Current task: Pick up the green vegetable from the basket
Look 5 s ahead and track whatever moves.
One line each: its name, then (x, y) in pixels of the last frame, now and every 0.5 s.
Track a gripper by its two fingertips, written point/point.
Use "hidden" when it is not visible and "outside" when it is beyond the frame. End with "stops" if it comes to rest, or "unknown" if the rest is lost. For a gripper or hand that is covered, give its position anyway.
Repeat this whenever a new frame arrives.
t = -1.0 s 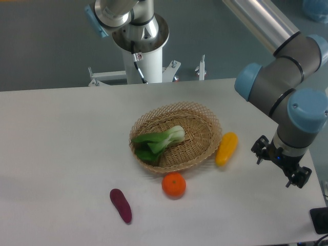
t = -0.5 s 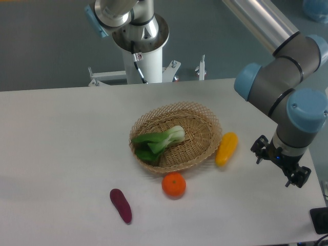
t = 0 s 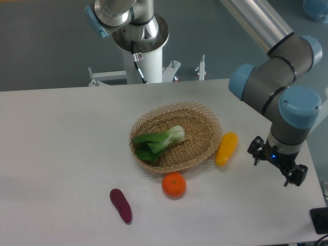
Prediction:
green bok choy: (157, 142) (157, 142) (157, 142) (157, 142) (157, 142) (157, 143) (158, 143) (160, 144) (176, 149) (193, 154) (220, 167)
gripper: (285, 183)/(258, 164) (279, 180)/(249, 164) (237, 166)/(212, 150) (201, 154)/(181, 135) (185, 146)/(169, 125) (180, 146)/(165, 126) (176, 149)/(162, 129) (172, 144)/(166, 135) (179, 145)/(172, 138) (208, 152)/(200, 144) (243, 164)/(233, 157)

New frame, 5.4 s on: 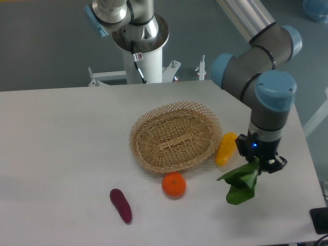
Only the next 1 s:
green bok choy: (244, 179) (250, 183) (251, 183)

